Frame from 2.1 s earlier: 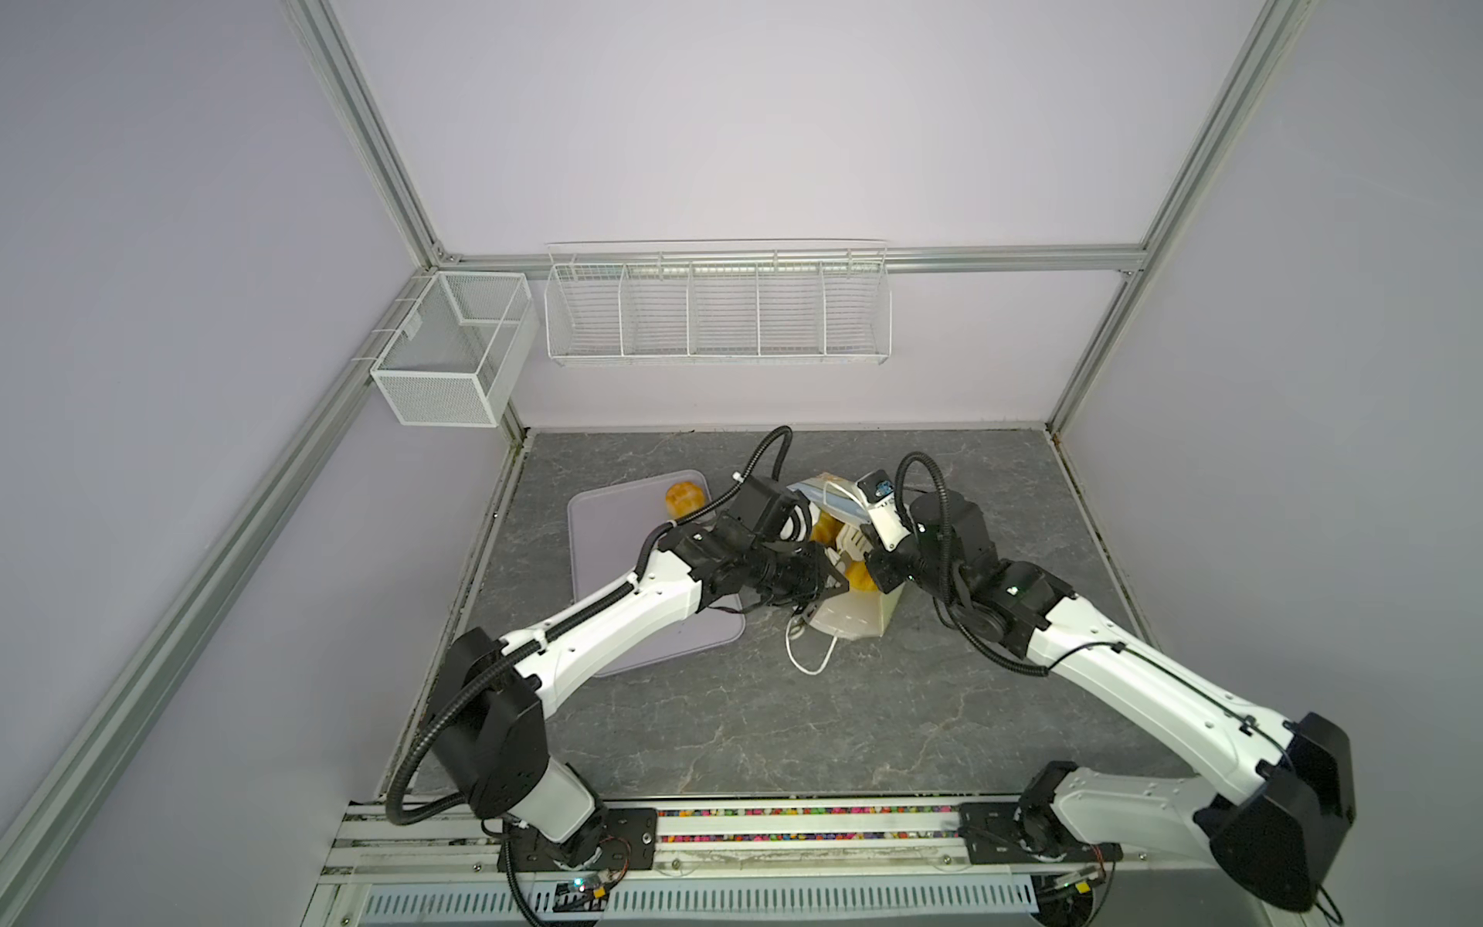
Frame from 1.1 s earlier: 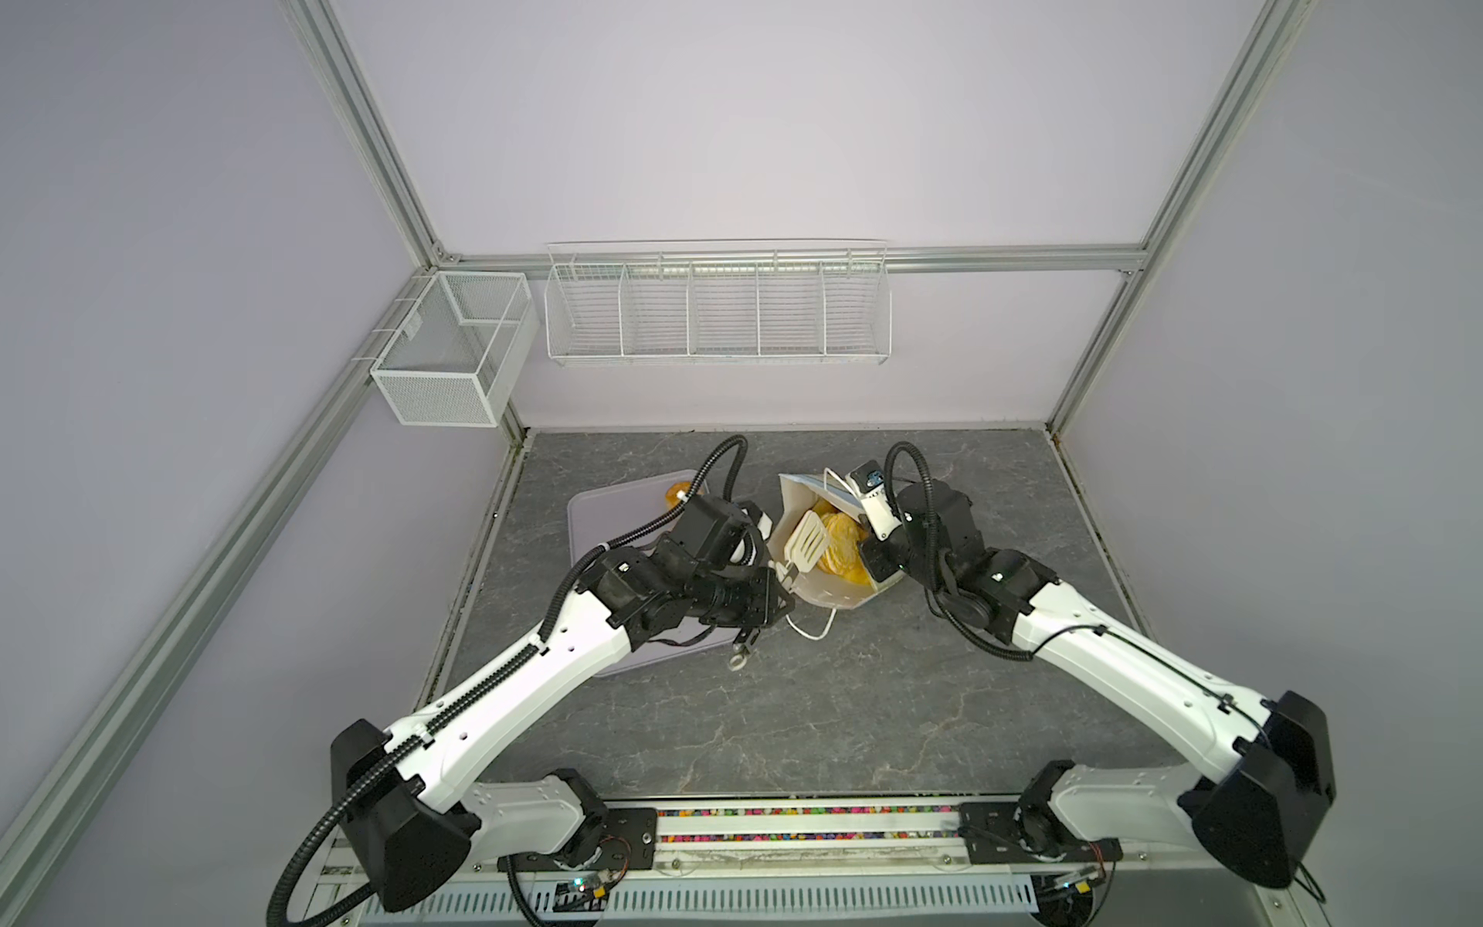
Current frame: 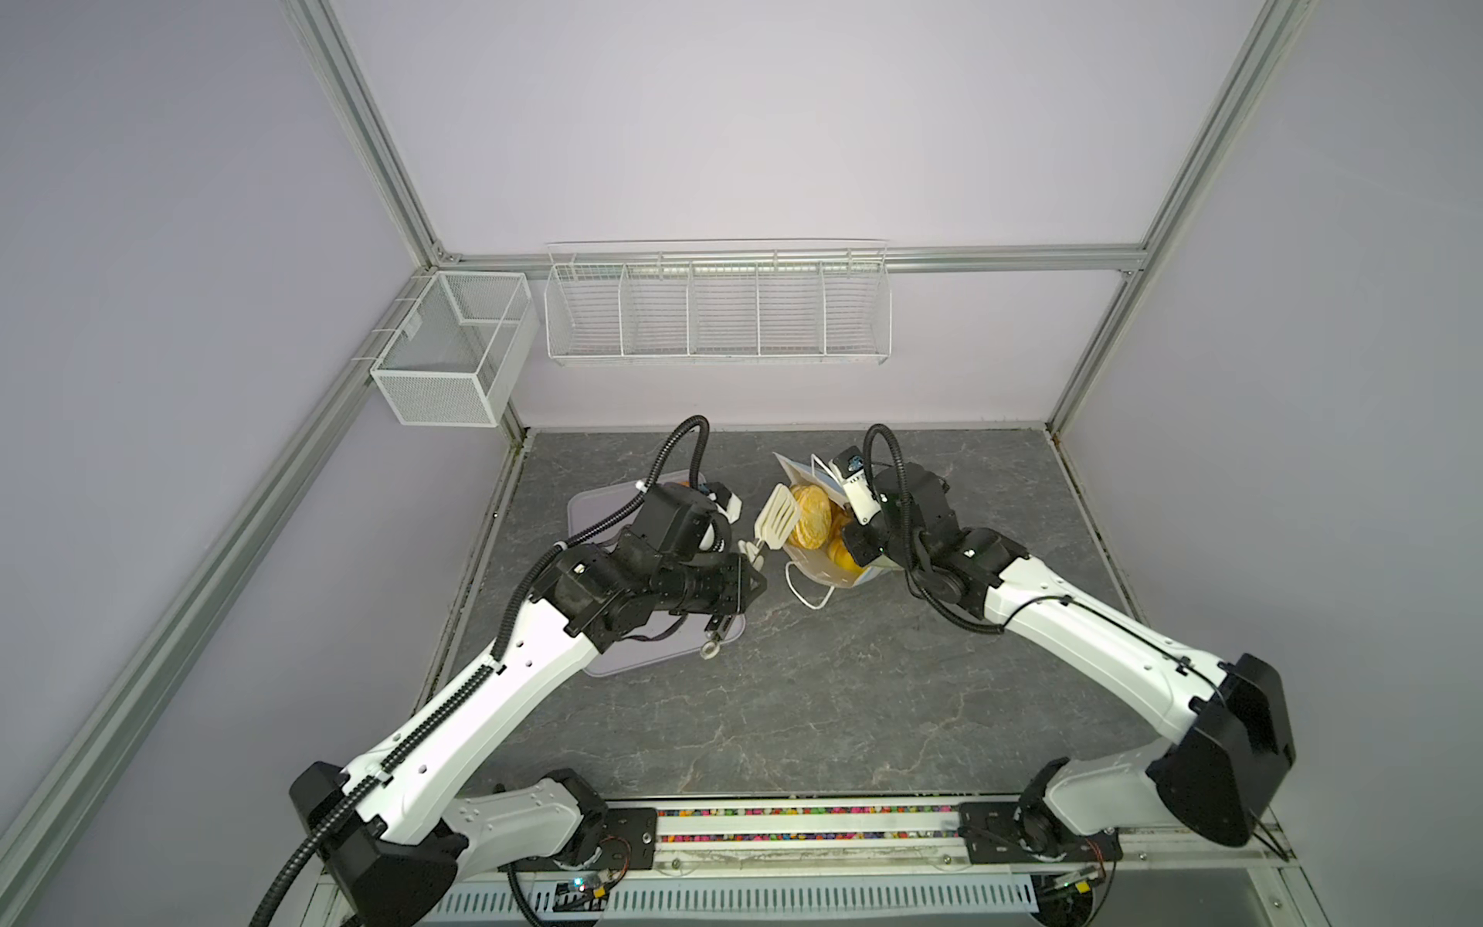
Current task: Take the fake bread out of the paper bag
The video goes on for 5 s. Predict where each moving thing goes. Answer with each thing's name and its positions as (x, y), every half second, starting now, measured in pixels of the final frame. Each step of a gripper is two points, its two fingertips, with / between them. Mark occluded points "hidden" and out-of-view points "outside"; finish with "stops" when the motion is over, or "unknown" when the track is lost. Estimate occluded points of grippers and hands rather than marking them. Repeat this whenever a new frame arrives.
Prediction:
white slotted tongs: (748, 568) (711, 547) (642, 563) (616, 570) (615, 562) (623, 548) (631, 534) (637, 521) (667, 507) (731, 495) (726, 546)
round brown bun: (809, 517) (775, 493) (681, 510) (643, 541) hidden hidden hidden hidden (628, 519) hidden hidden
small yellow croissant: hidden hidden (806, 505) (810, 511) (812, 514) (812, 518) (813, 521) (815, 521) (816, 526) (818, 537) (804, 531)
left gripper: (741, 552)/(762, 568) (700, 533)/(723, 547) (630, 549)/(656, 563) (605, 560)/(628, 570) (603, 554)/(628, 561) (611, 540)/(637, 546) (619, 527)/(646, 530) (622, 513)/(654, 516) (649, 495)/(683, 503) (713, 474)/(744, 490) (708, 521)/(740, 539)
right gripper: (837, 480)/(846, 473) (827, 475)/(836, 468) (823, 473)/(832, 466) (845, 475)/(854, 468) (854, 476)/(864, 469) (860, 478)/(869, 471) (865, 479)/(874, 472) (868, 480)/(877, 473) (870, 472)/(879, 465) (873, 452)/(882, 446) (848, 471)/(857, 464)

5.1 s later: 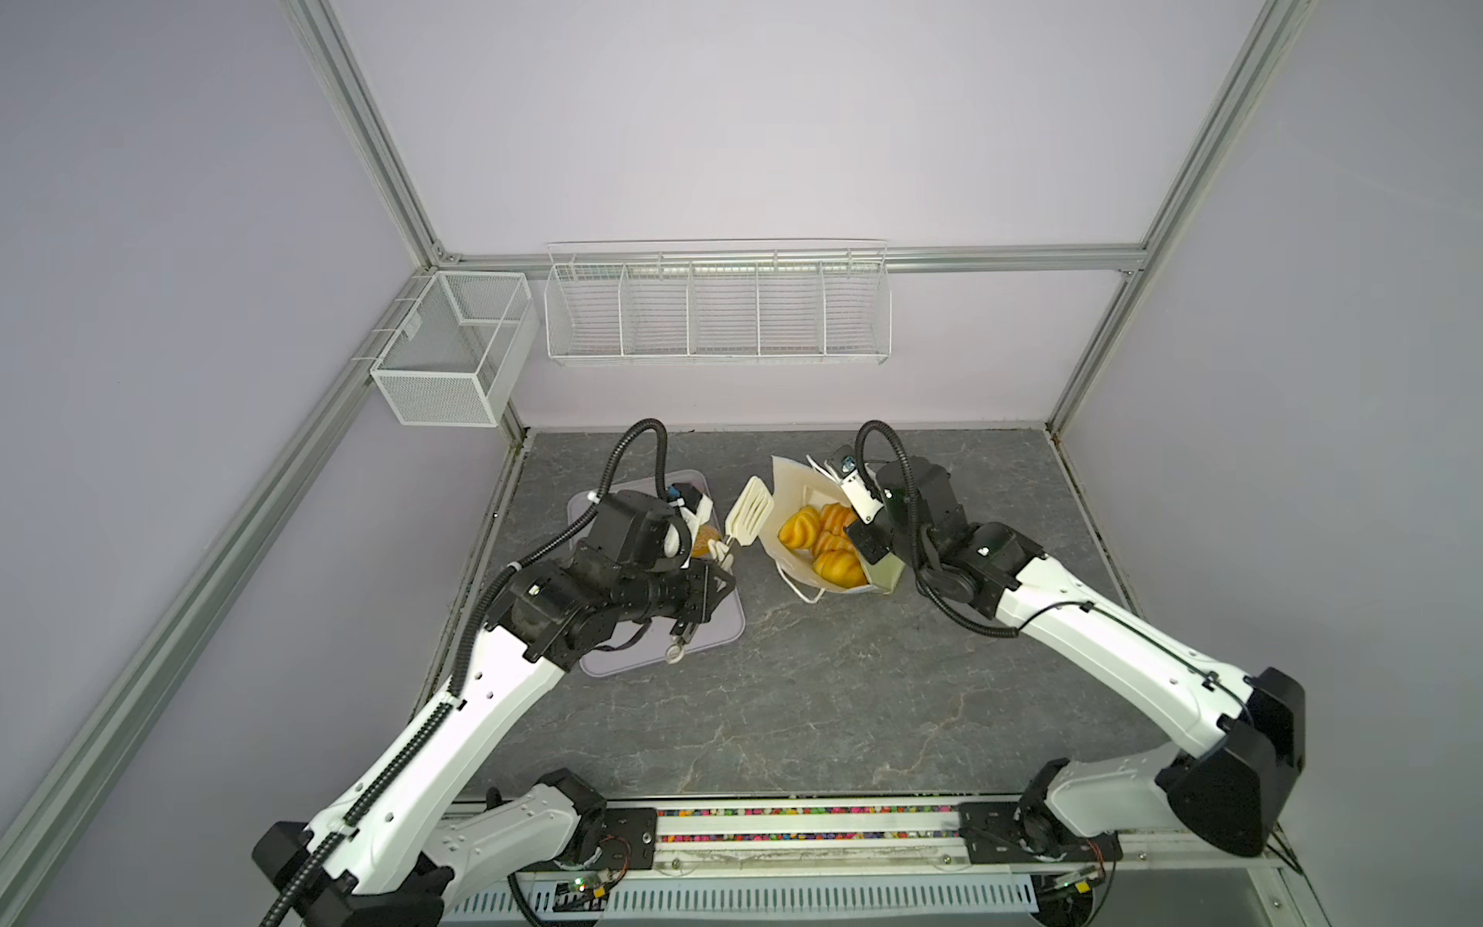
paper bag: (830, 528) (814, 547) (797, 559) stops
white slotted tongs: (718, 565) (727, 596) (728, 648) (737, 644) (751, 627) (768, 611) (784, 602) (788, 599) (791, 601) (790, 606) (779, 606)
long ridged bread: (837, 531) (824, 541) (815, 550) (813, 552) (813, 553) (809, 553) (800, 552) (796, 555) (796, 556) (797, 556) hidden
left gripper: (700, 540)/(732, 559) (714, 574)/(743, 590) (717, 626)/(741, 641) (726, 626)/(751, 638) (741, 611)/(768, 622) (758, 598)/(786, 606) (771, 590)/(799, 596) (774, 588)/(802, 592) (777, 588)/(804, 592) (777, 592)/(804, 595) (767, 593)/(792, 598)
right gripper: (839, 480)/(848, 473) (815, 504)/(824, 497) (802, 518)/(811, 511) stops

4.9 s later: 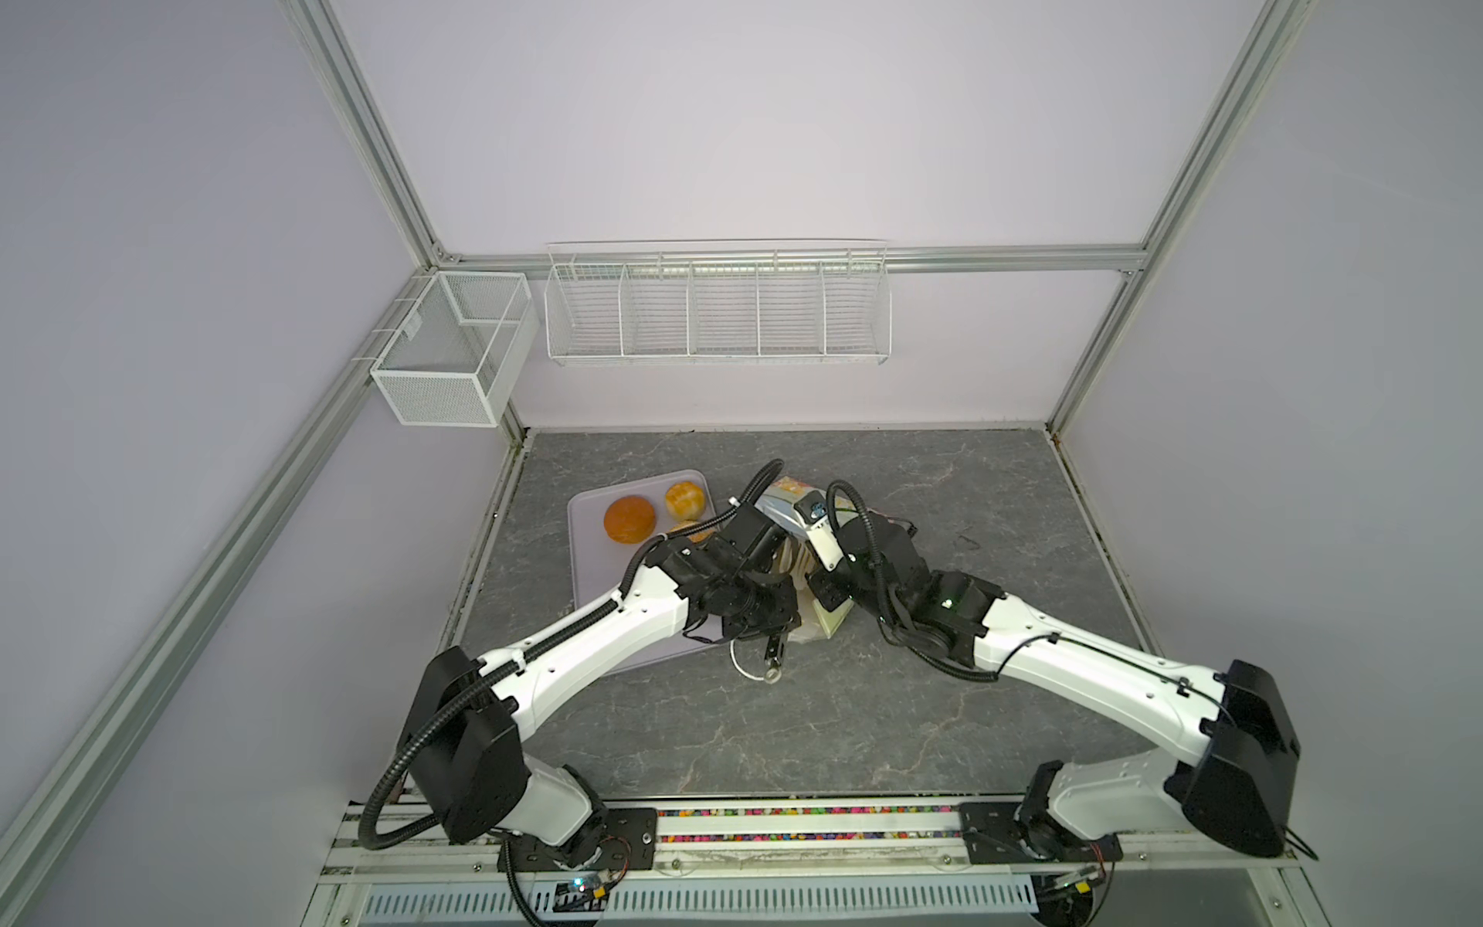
paper bag: (797, 563) (799, 553) (809, 542) (815, 534) (812, 527) (806, 519) stops
white slotted tongs: (781, 607) (771, 601) (773, 582) (767, 577) (725, 571) (668, 561) (637, 592) (676, 621) (680, 614) stops
striped yellow bread roll: hidden (804, 559) (811, 549) (811, 543) (773, 518) (715, 486) (672, 522) (708, 572) stops
left gripper: (769, 593)/(795, 598) (760, 589)/(783, 596) (761, 570)/(785, 579) (757, 562)/(778, 573) (714, 555)/(736, 566) (655, 547)/(680, 556) (626, 576)/(651, 583) (664, 607)/(689, 614) (667, 601)/(692, 607) stops
right gripper: (799, 519)/(809, 512) (809, 513)/(818, 506) (820, 494)/(830, 487) (825, 482)/(834, 475) (823, 476)/(832, 469) stops

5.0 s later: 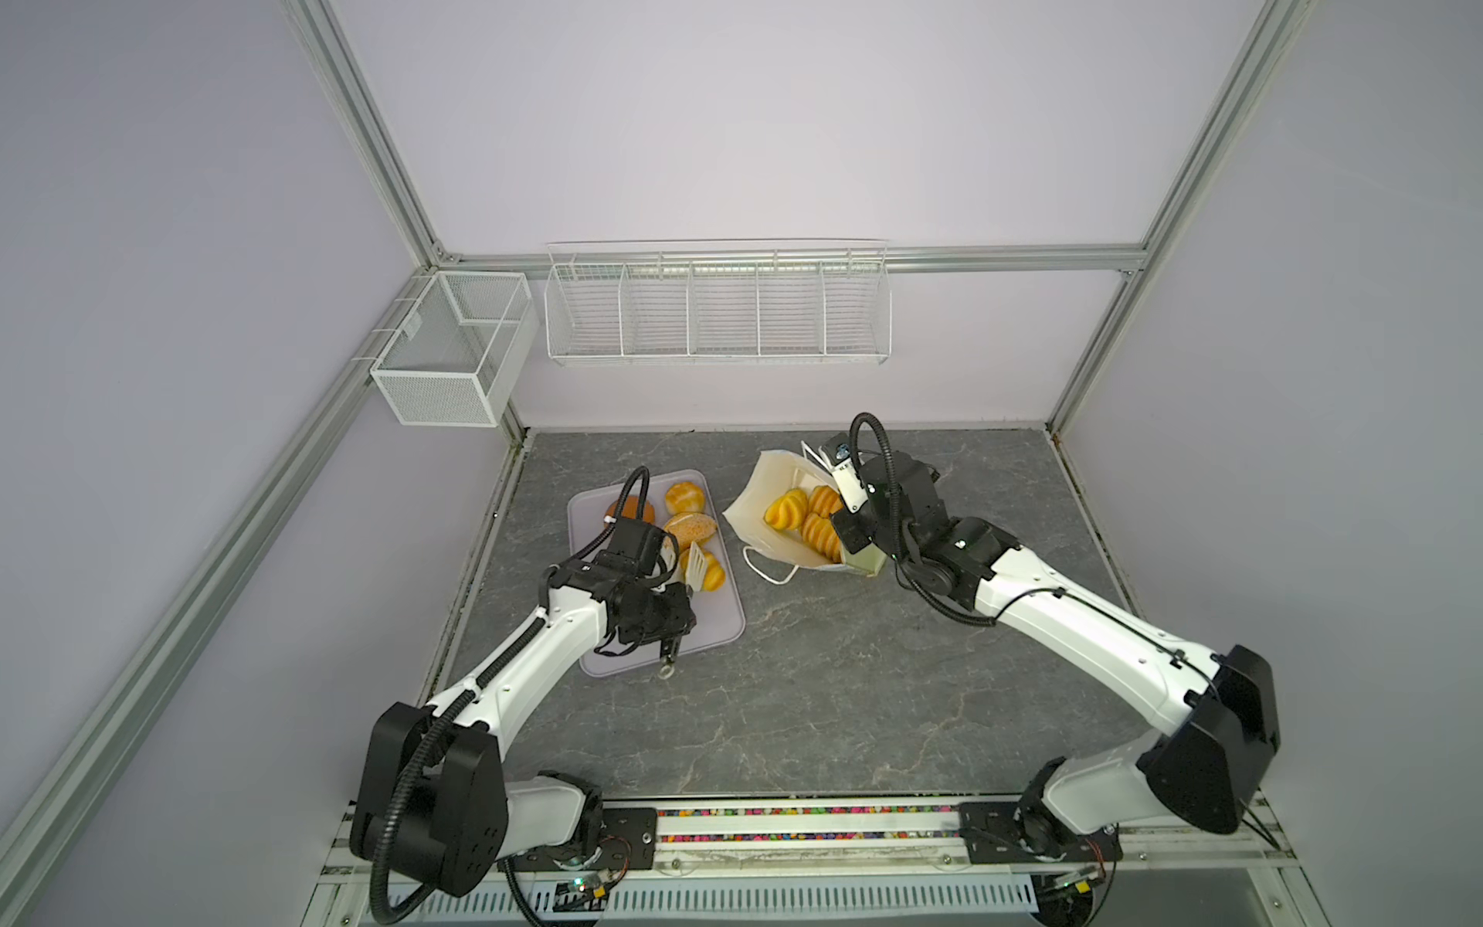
paper bag: (802, 512) (806, 515) (817, 523) (824, 535) (823, 546) (810, 541) (819, 536) stops
white slotted tongs: (679, 607) (670, 590) (688, 565) (731, 594) (734, 642) (721, 621) (761, 579) (769, 590) (753, 589) (744, 586) (767, 569)
left gripper: (663, 593)/(693, 603) (653, 574)/(685, 585) (670, 543)/(707, 559) (715, 569)/(753, 589) (723, 619)/(753, 637) (712, 600)/(742, 614) (752, 557)/(782, 571) (758, 568)/(791, 582) (744, 568)/(776, 582) (735, 565)/(767, 579) (758, 548)/(789, 563)
right gripper: (827, 468)/(837, 461) (833, 468)/(843, 461) (846, 471)/(856, 464) (850, 479)/(859, 472) (847, 486)/(856, 479) stops

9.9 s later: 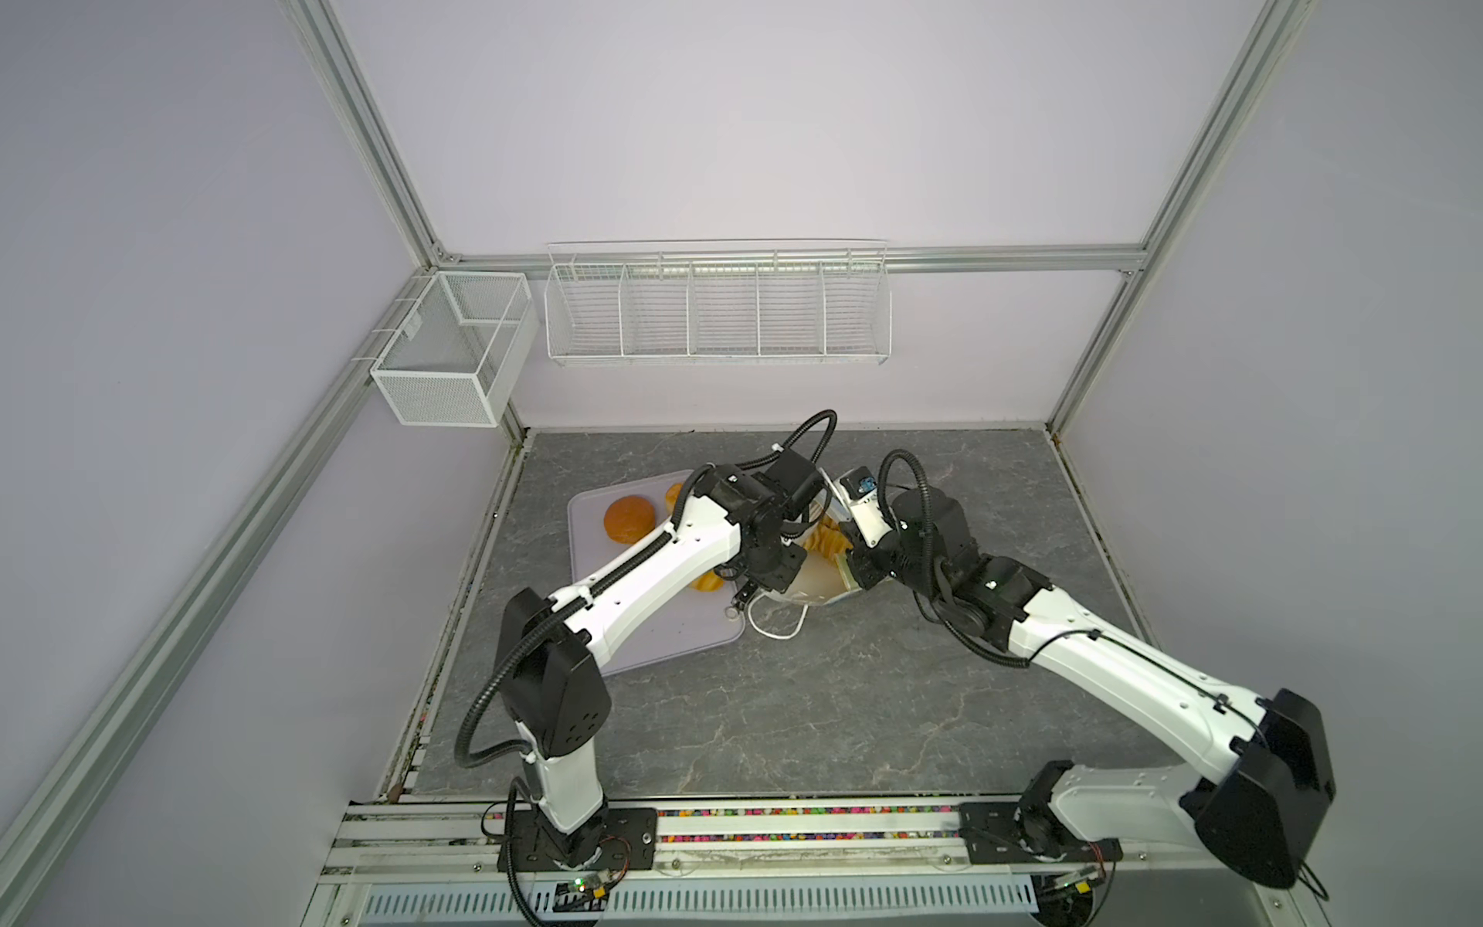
white slotted tongs: (776, 561) (767, 563) (777, 563) (772, 560) (748, 554) (707, 582) (642, 616) (635, 600) (628, 584) stops
small yellow croissant: hidden (804, 528) (812, 528) hidden hidden (776, 508) (674, 528) (653, 530) (633, 531) (640, 517) (640, 518)
left gripper: (769, 545)/(797, 563) (762, 547)/(788, 565) (772, 547)/(798, 565) (769, 546)/(792, 562) (746, 540)/(769, 556) (704, 559)/(725, 575) (633, 598)/(656, 607) (624, 590)/(650, 598) (616, 582)/(644, 589) stops

